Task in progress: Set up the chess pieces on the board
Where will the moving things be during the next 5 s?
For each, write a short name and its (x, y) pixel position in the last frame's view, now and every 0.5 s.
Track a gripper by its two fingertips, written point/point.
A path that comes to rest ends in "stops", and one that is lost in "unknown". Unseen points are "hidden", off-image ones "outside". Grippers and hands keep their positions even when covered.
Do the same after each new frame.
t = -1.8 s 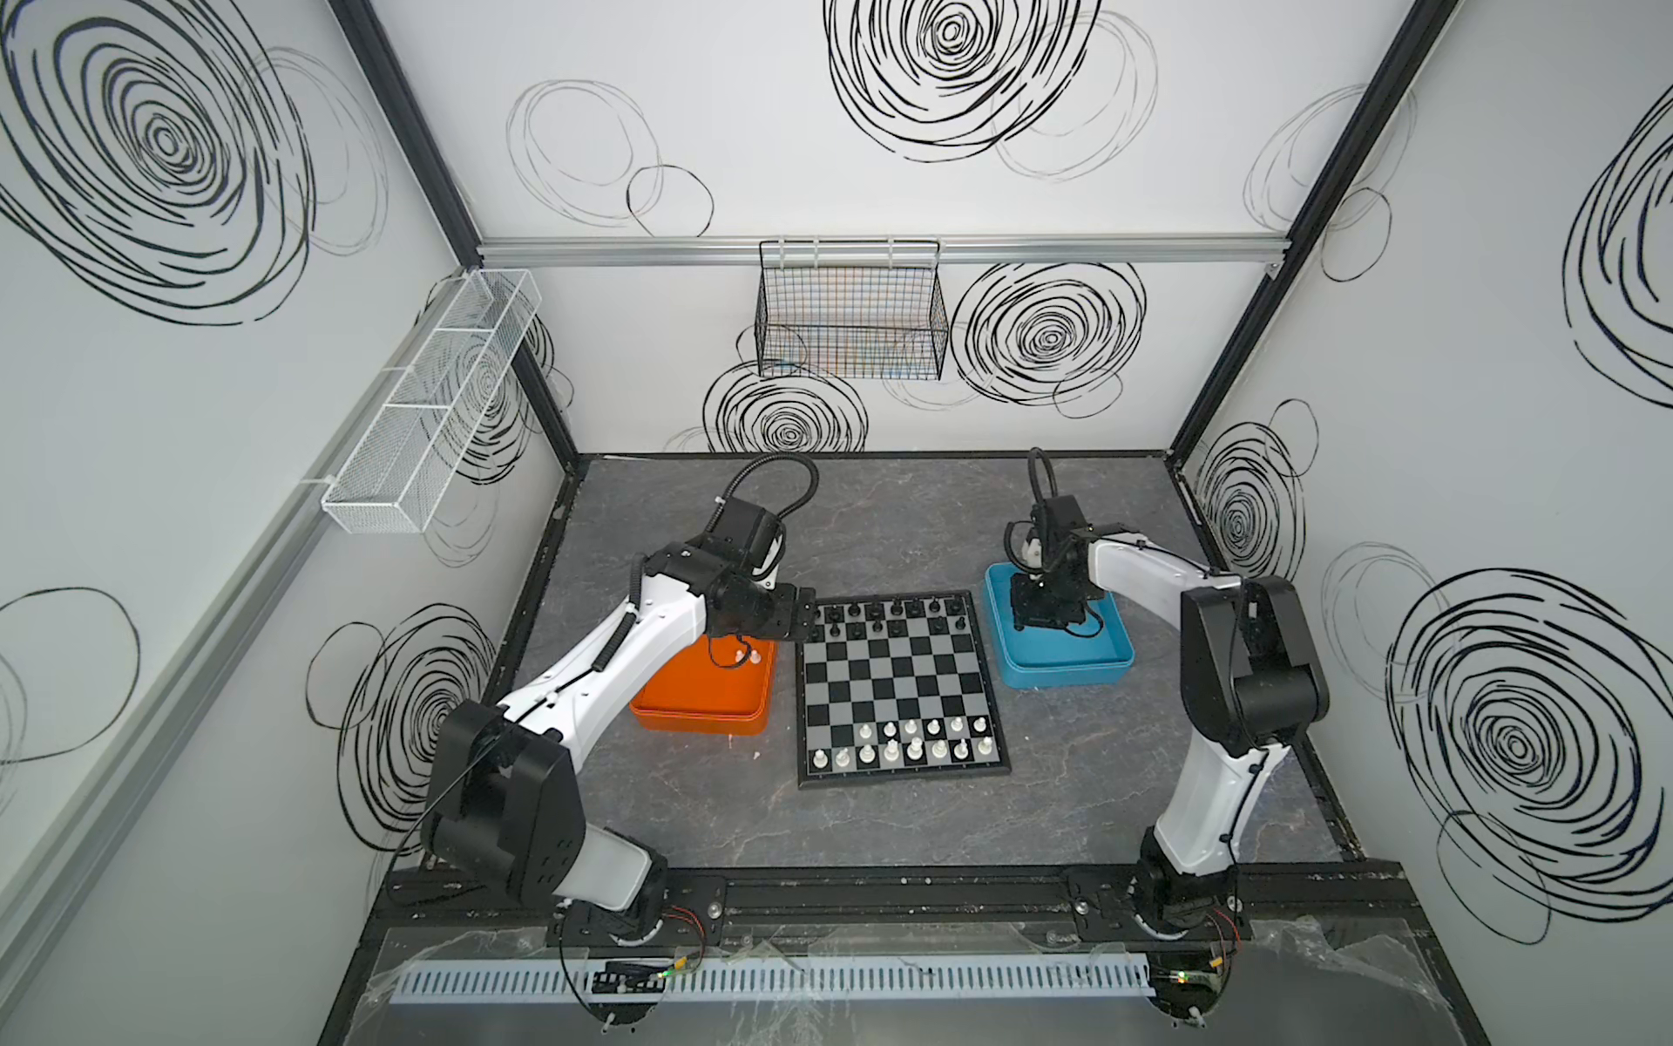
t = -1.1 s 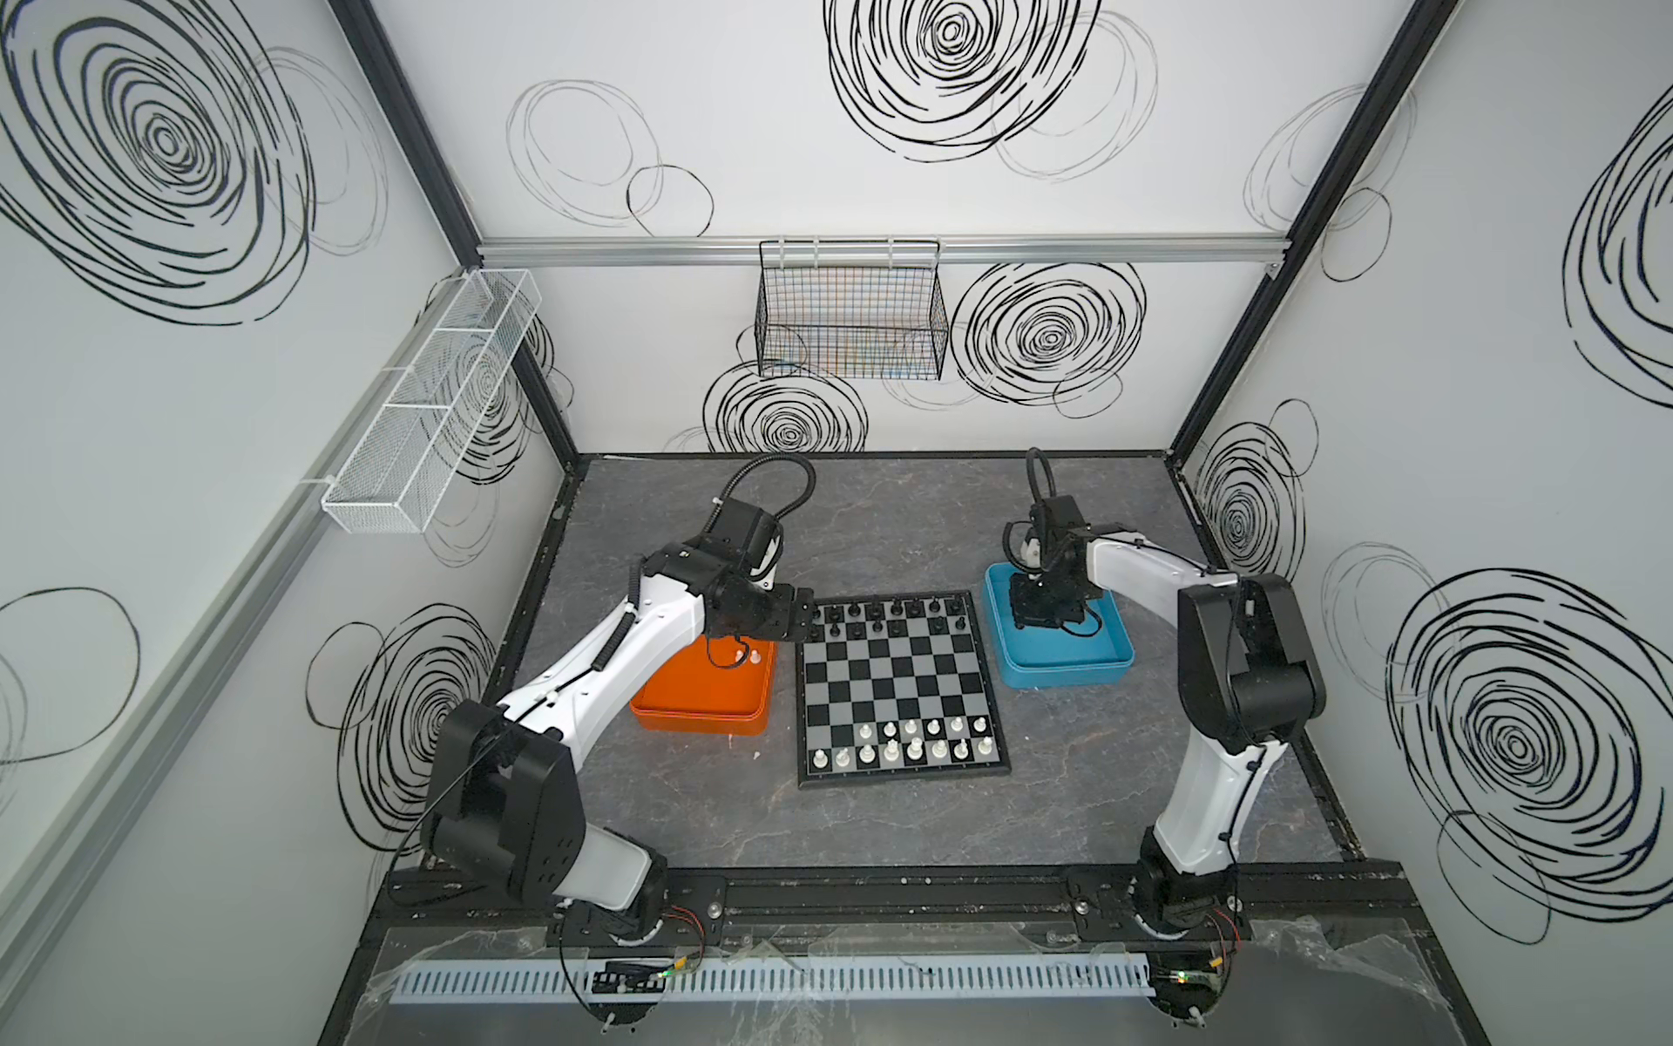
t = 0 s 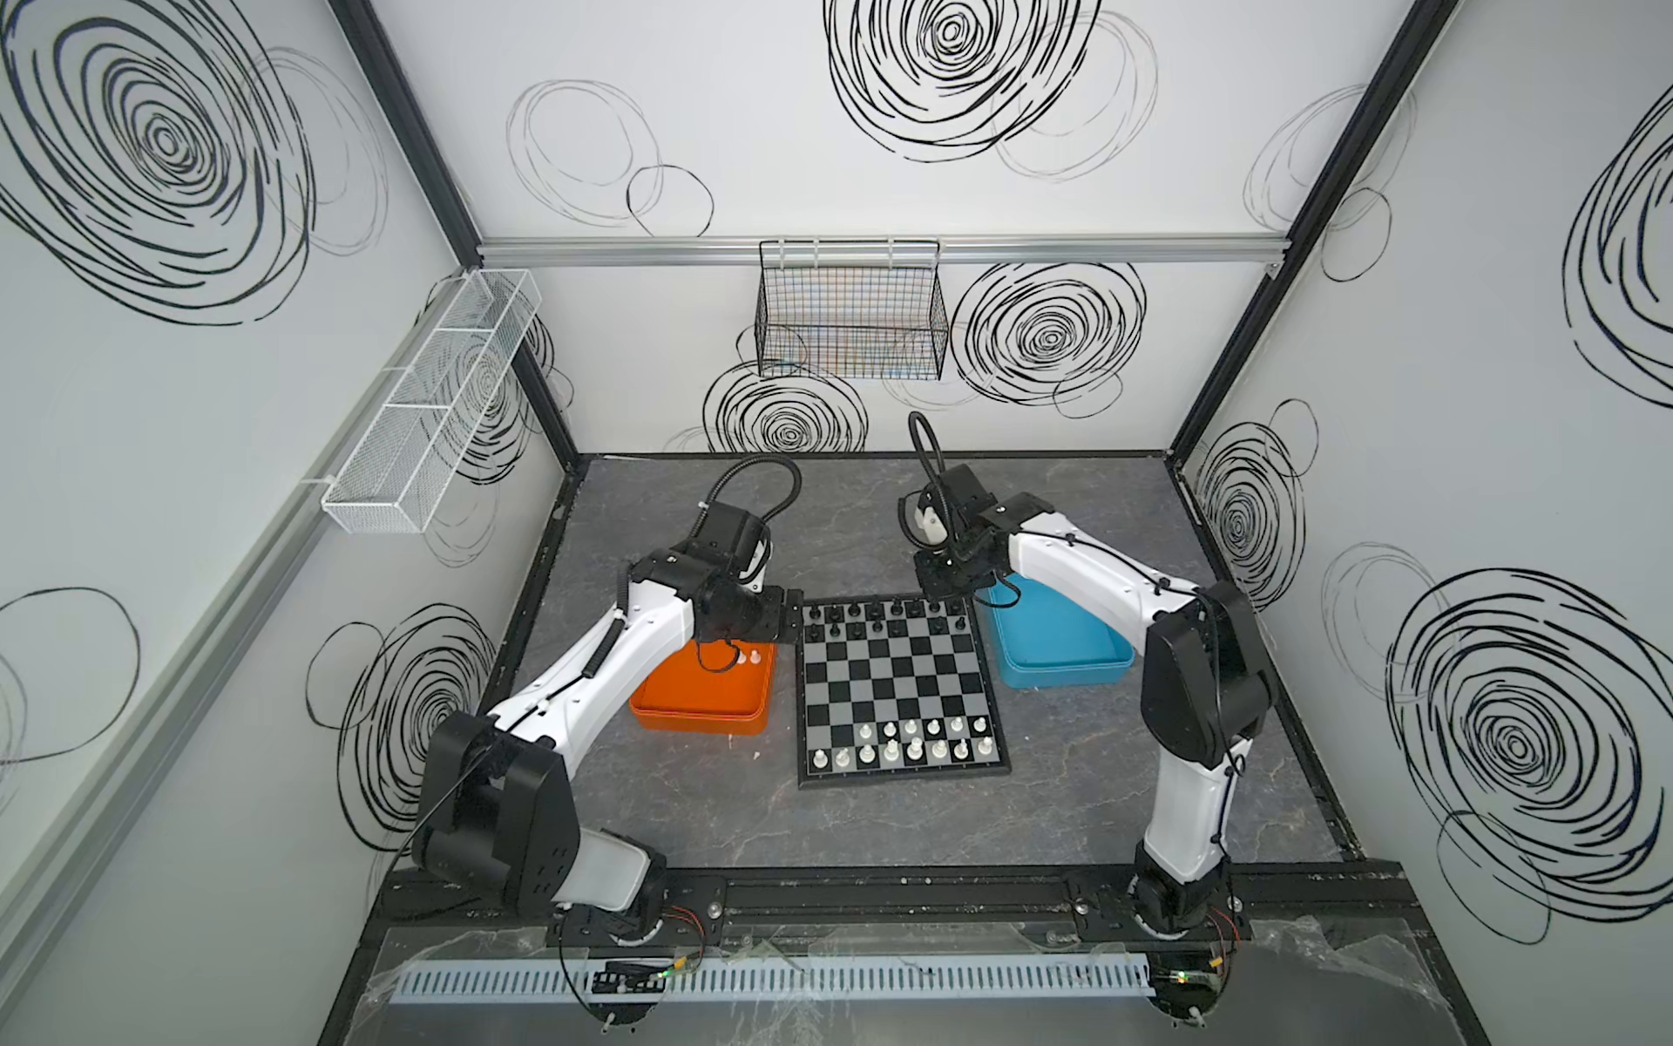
left gripper: (797, 633)/(797, 607) (797, 635)/(797, 607) (797, 635)/(797, 607) (796, 637)/(796, 608) (795, 638)/(795, 609) (795, 638)/(795, 609) (795, 638)/(795, 609) (795, 638)/(795, 609) (776, 630)/(776, 601) (750, 650)/(750, 623) (743, 657)/(742, 634)
right gripper: (928, 591)/(928, 581) (917, 607)/(917, 596) (915, 615)/(915, 604) (916, 620)/(915, 609) (917, 625)/(915, 615) (917, 628)/(915, 617) (917, 628)/(915, 617) (915, 628)/(912, 612) (910, 604)/(907, 586) (949, 572)/(946, 549) (965, 575)/(963, 552)

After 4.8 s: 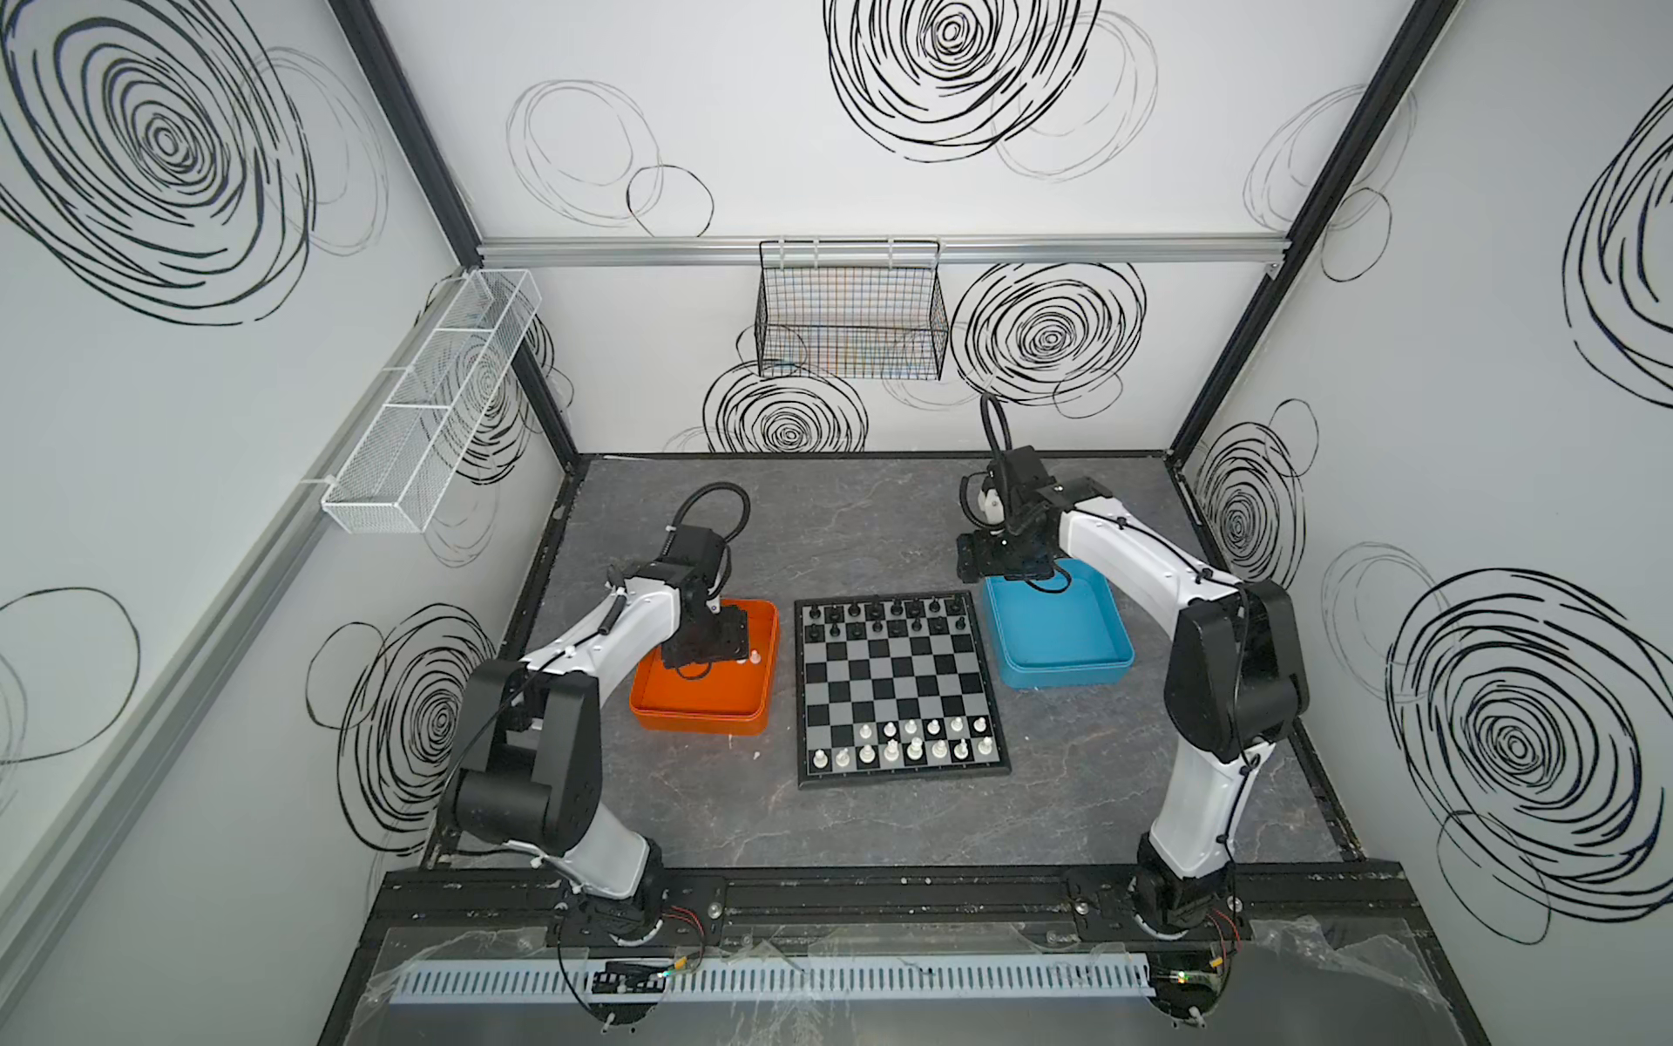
left gripper: (742, 656)/(742, 633) (743, 657)/(742, 637) (744, 658)/(742, 641) (745, 659)/(742, 644) (745, 659)/(742, 647) (745, 658)/(742, 647) (793, 673)/(793, 663) (842, 694)/(845, 684) (845, 715)/(847, 704) (847, 735)/(850, 724) (846, 737)/(849, 725)

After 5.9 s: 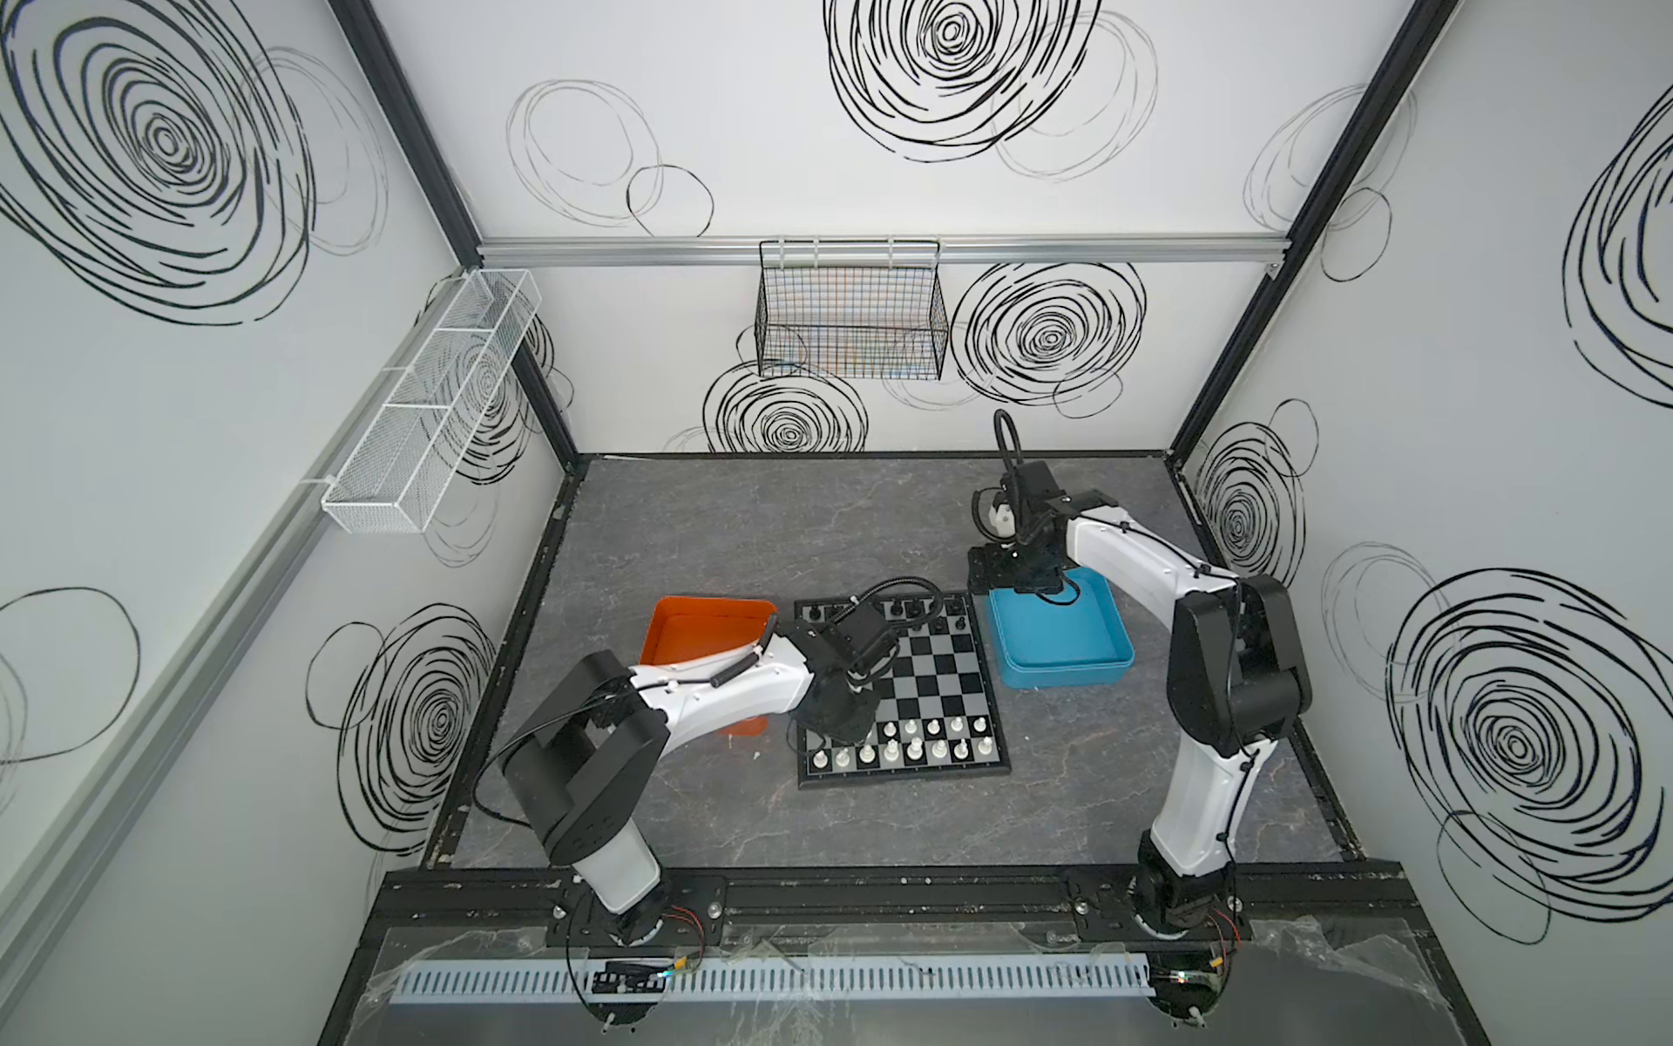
left gripper: (844, 740)/(847, 727) (833, 709)/(836, 692) (821, 676)/(824, 655) (800, 645)/(802, 621) (771, 633)/(771, 609) (764, 647)/(764, 624) stops
right gripper: (973, 588)/(973, 565) (968, 584)/(969, 559) (963, 579)/(965, 553) (954, 574)/(958, 548) stops

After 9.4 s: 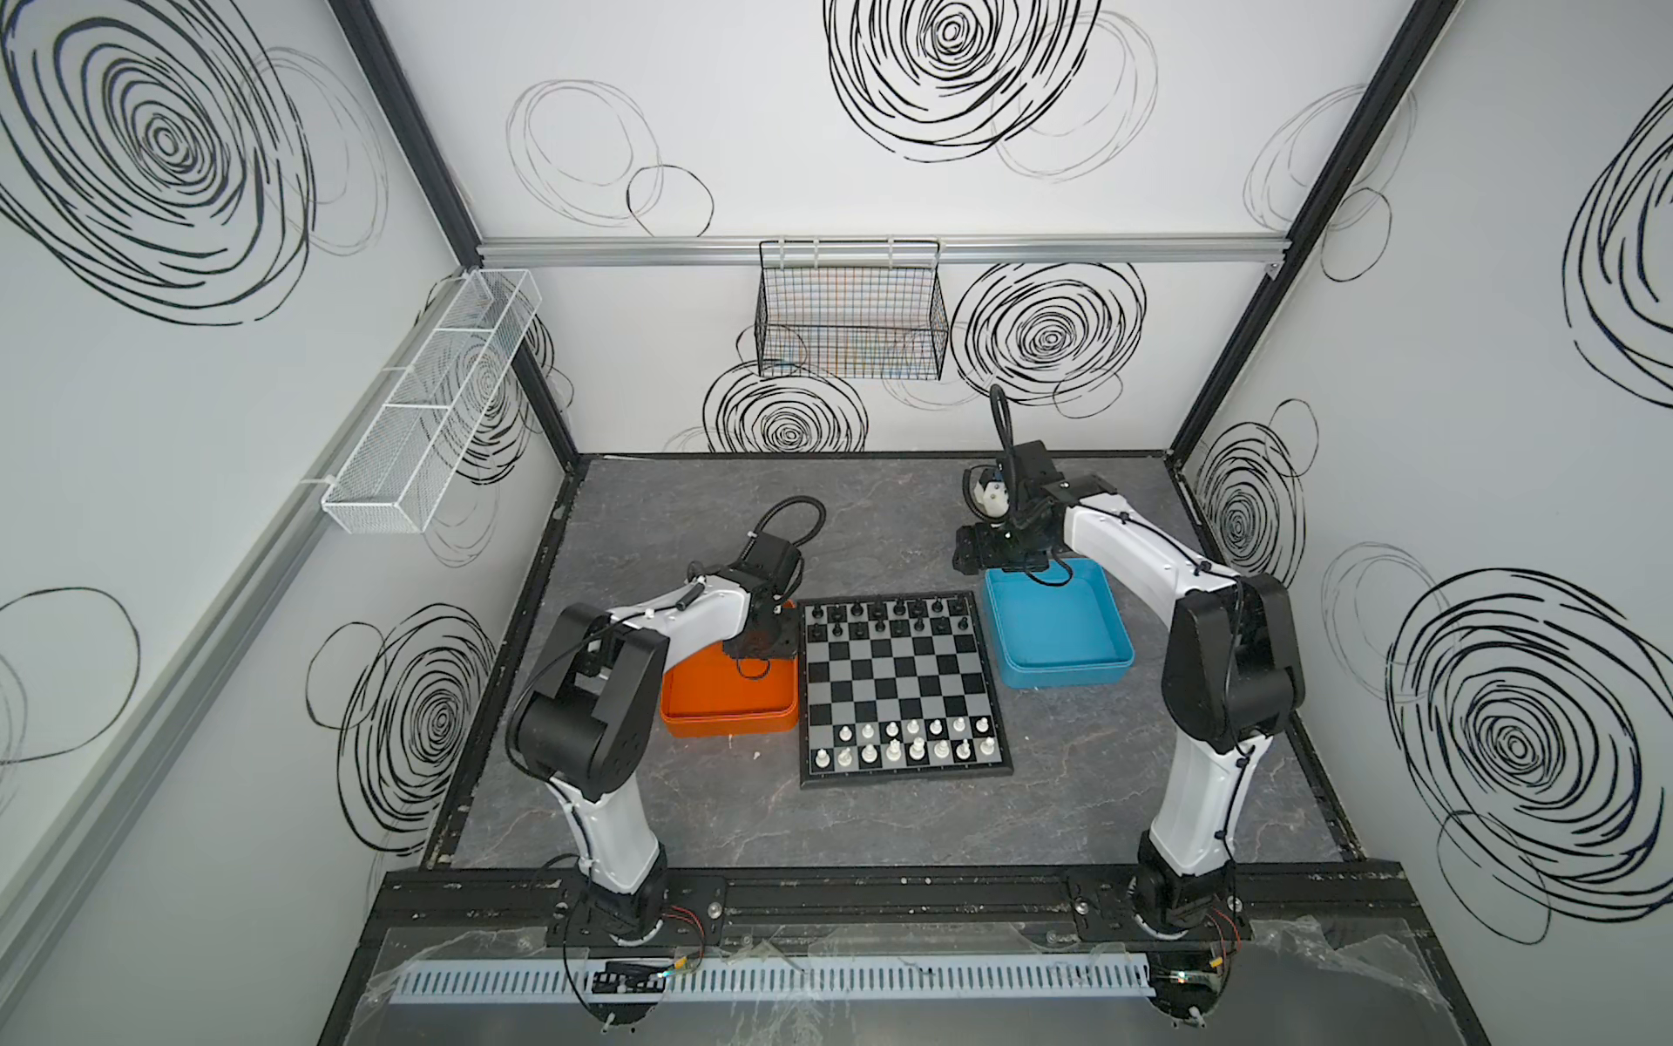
left gripper: (784, 656)/(787, 638) (785, 655)/(787, 639) (786, 653)/(787, 640) (787, 651)/(787, 641) (790, 645)/(790, 635) (794, 639)/(794, 629) (829, 678)/(831, 668) (829, 721)/(831, 711) (825, 737)/(828, 726) stops
right gripper: (957, 567)/(959, 541) (958, 569)/(960, 543) (958, 571)/(961, 545) (959, 573)/(962, 547) (964, 564)/(968, 538) (969, 556)/(974, 530) (976, 549)/(984, 520) stops

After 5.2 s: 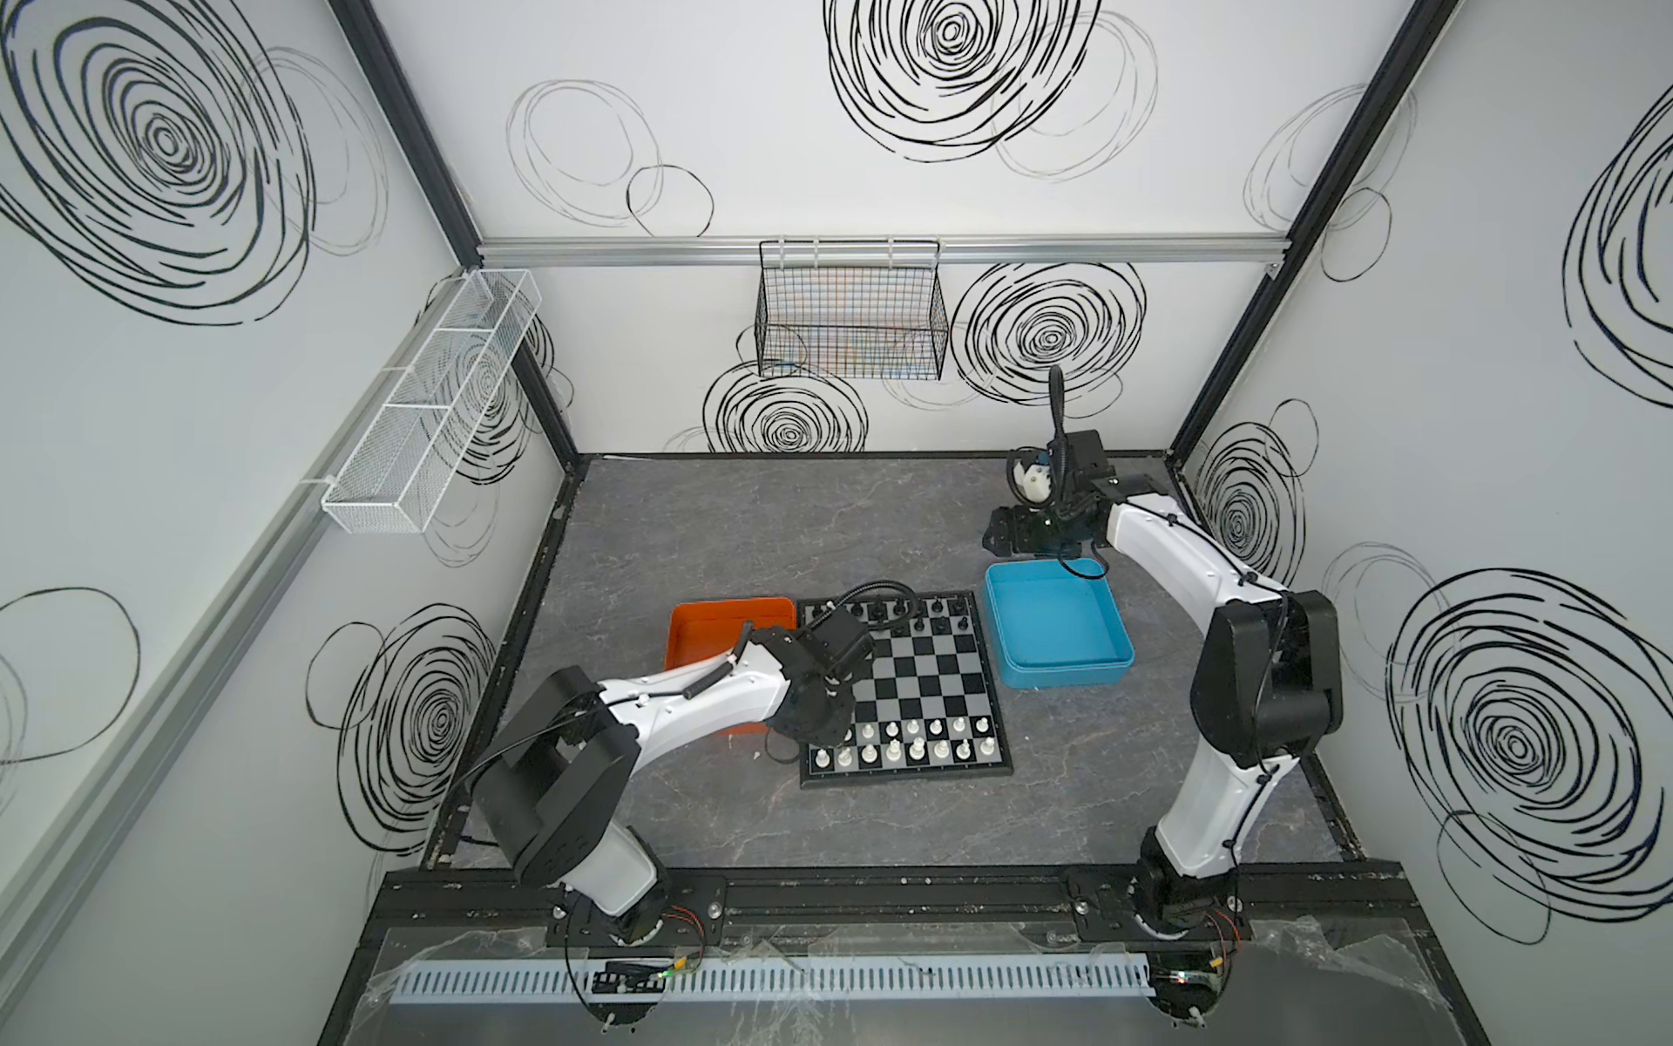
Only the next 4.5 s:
left gripper: (821, 740)/(823, 730) (821, 740)/(823, 730) (821, 740)/(823, 730) (824, 740)/(828, 727) (834, 731)/(839, 715) (802, 605)/(803, 574) (761, 552)/(761, 516) (743, 586)/(742, 543) (731, 635)/(729, 584) (724, 664)/(722, 609)
right gripper: (986, 547)/(993, 518) (986, 549)/(993, 520) (986, 549)/(993, 520) (986, 549)/(993, 520) (986, 549)/(993, 520) (1021, 503)/(1031, 474) (1082, 490)/(1091, 457) (1094, 539)/(1102, 500) (1091, 601)/(1101, 557) (1090, 638)/(1100, 591)

